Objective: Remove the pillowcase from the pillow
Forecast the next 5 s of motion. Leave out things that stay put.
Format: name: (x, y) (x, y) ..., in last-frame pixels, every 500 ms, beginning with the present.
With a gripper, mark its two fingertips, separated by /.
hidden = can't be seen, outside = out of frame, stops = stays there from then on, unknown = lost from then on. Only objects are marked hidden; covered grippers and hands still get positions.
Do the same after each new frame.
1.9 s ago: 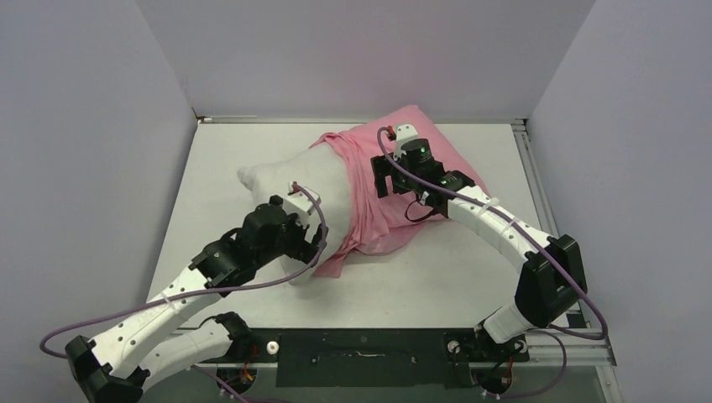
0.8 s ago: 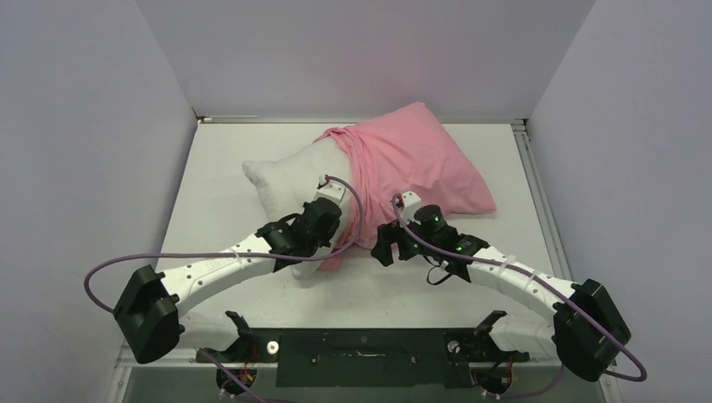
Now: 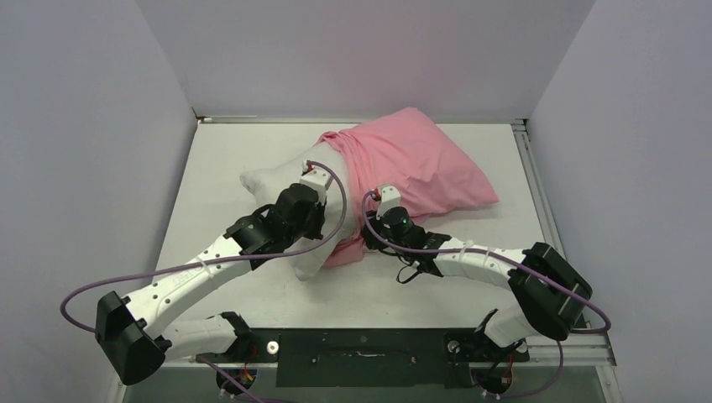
white pillow: (363, 193) (365, 201) (367, 208) (368, 214) (368, 214) (369, 217) (366, 232) (364, 238) (357, 244) (347, 243) (341, 239)
pink pillowcase: (407, 176) (408, 182) (410, 188) (414, 191) (415, 191) (418, 193) (415, 203) (425, 201) (427, 214) (428, 224) (427, 226)
robot's left gripper: (322, 219)/(322, 219) (300, 215)/(300, 215) (306, 240)/(309, 242) (304, 209)/(327, 219) (301, 176)/(326, 178) (334, 189)/(334, 189) (337, 205)/(337, 205) (335, 210)/(335, 210) (323, 214)/(323, 214) (304, 216)/(304, 216) (292, 203)/(298, 204)
robot's right gripper: (362, 232)/(368, 230) (404, 202)/(404, 202) (414, 206)/(420, 205) (423, 203)/(446, 200) (414, 206)/(446, 200) (405, 197)/(434, 189) (367, 171)/(395, 159) (341, 187)/(366, 172) (368, 172)/(368, 172) (419, 153)/(419, 153) (409, 154)/(418, 154)

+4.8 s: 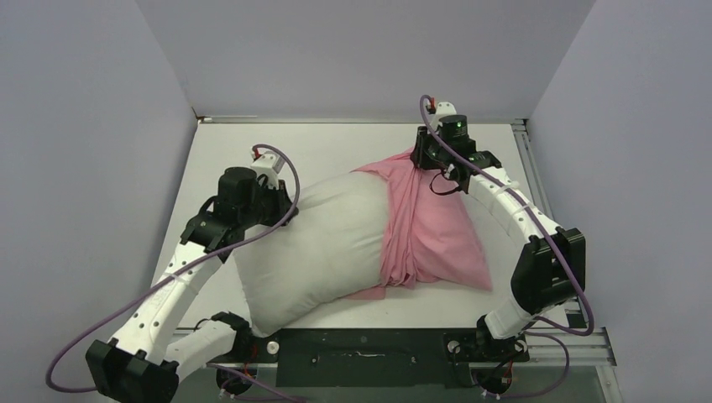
white pillow: (342, 239) (339, 238) (335, 235) (317, 226) (307, 219) (307, 218) (307, 214) (305, 216) (306, 219) (311, 228) (314, 233)
pink pillowcase: (427, 226) (425, 227) (424, 225) (401, 207) (390, 196) (385, 193) (382, 188) (377, 189) (376, 187) (388, 196) (401, 203)
robot's left gripper: (295, 209)/(296, 210) (293, 187)/(310, 192) (337, 219)/(359, 243) (338, 229)/(361, 256) (335, 229)/(359, 254) (331, 228)/(351, 245) (340, 231)/(340, 231) (327, 225)/(327, 225) (308, 207)/(308, 207) (321, 222)/(321, 222) (318, 204)/(340, 217)
robot's right gripper: (411, 156)/(416, 155) (407, 164)/(430, 161) (404, 216)/(433, 209) (381, 210)/(408, 202) (379, 193)/(407, 185) (394, 224)/(421, 215) (373, 245)/(397, 234) (378, 229)/(380, 228) (416, 186)/(416, 186) (436, 192)/(438, 192) (436, 193)/(465, 194)

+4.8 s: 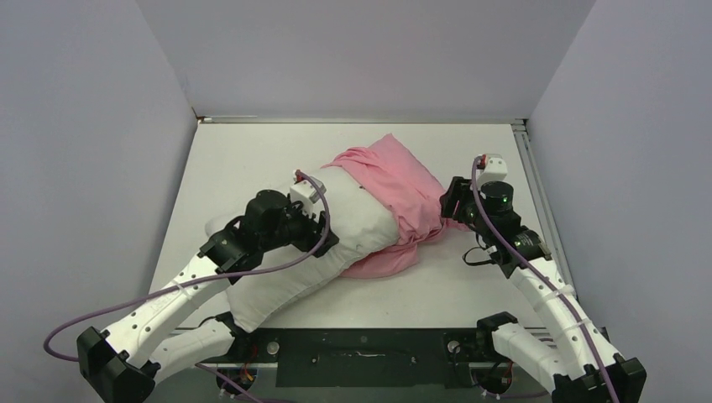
white pillow: (314, 233) (315, 235) (317, 238) (321, 249) (322, 256) (322, 248) (322, 236) (316, 234) (314, 234) (313, 232) (295, 221)
pink pillowcase: (399, 203) (403, 204) (410, 207) (425, 225) (431, 234) (433, 226) (432, 219) (425, 225) (425, 224) (423, 221) (394, 190)
robot's left gripper: (321, 227)/(337, 238) (308, 164)/(335, 172) (332, 181)/(337, 181) (347, 194)/(347, 194) (346, 203)/(346, 203) (337, 202)/(337, 202) (307, 186)/(307, 186) (292, 185)/(310, 191) (344, 216)/(367, 242) (355, 229)/(376, 256) (352, 213)/(356, 215)
robot's right gripper: (441, 198)/(459, 199) (427, 194)/(457, 193) (406, 185)/(434, 181) (377, 169)/(405, 161) (372, 181)/(392, 172) (394, 170)/(394, 170) (430, 146)/(431, 146) (412, 152)/(430, 153) (411, 186)/(442, 184) (423, 207)/(454, 204) (406, 231)/(435, 225)

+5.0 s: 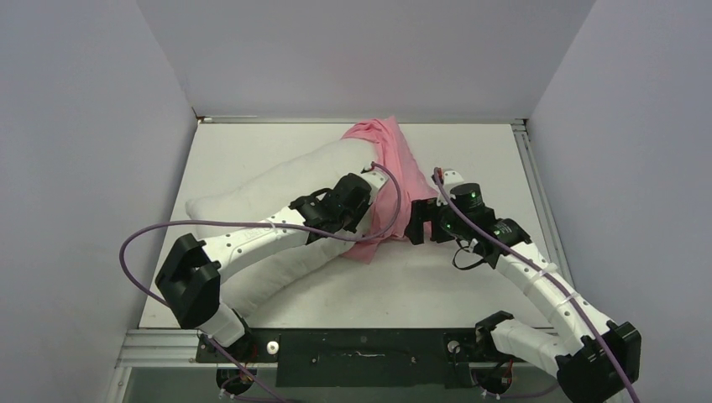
white pillow: (294, 220) (293, 219) (289, 219) (290, 218) (284, 218) (278, 220) (278, 221) (274, 223) (273, 220) (267, 217) (262, 218)
pink pillowcase: (392, 187) (389, 188) (386, 186) (396, 184) (397, 187) (404, 200) (406, 202) (412, 207) (427, 205) (452, 192) (447, 185)
robot's left gripper: (353, 214)/(355, 215) (352, 214)/(352, 214) (344, 216)/(344, 216) (321, 207)/(321, 207) (308, 220)/(308, 220) (303, 230)/(303, 230) (303, 232)/(303, 232) (297, 229)/(297, 229) (284, 225)/(284, 225) (262, 219)/(262, 219) (271, 221)/(271, 221)
robot's right gripper: (406, 232)/(434, 226) (390, 225)/(417, 220) (401, 219)/(402, 219) (437, 199)/(439, 199) (436, 208)/(439, 209) (421, 196)/(450, 195) (368, 173)/(393, 166) (375, 165)/(376, 165) (440, 149)/(441, 149) (493, 125)/(494, 125) (443, 129)/(445, 129)

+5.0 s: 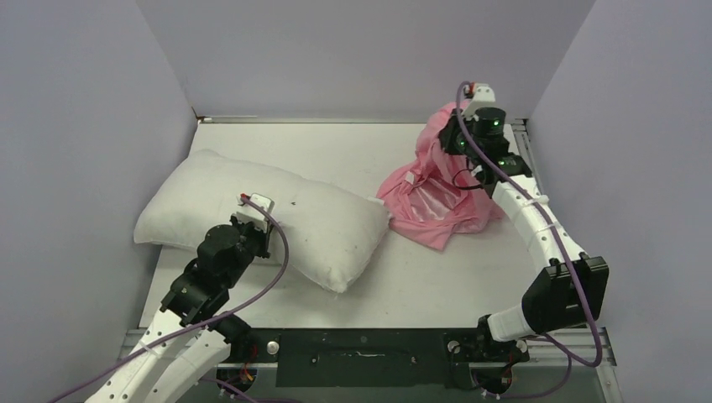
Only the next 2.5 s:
white pillow: (263, 218) (265, 235) stops
pink pillowcase: (444, 186) (439, 201) stops
robot's left gripper: (271, 221)/(271, 221) (261, 213)/(271, 217) (234, 208)/(260, 215) (161, 221)/(203, 221) (178, 230)/(219, 223) (181, 230)/(221, 223)
robot's right gripper: (437, 134)/(439, 134) (394, 225)/(399, 224) (404, 207)/(433, 203) (486, 187)/(524, 195) (502, 203)/(539, 216) (511, 200)/(547, 215)

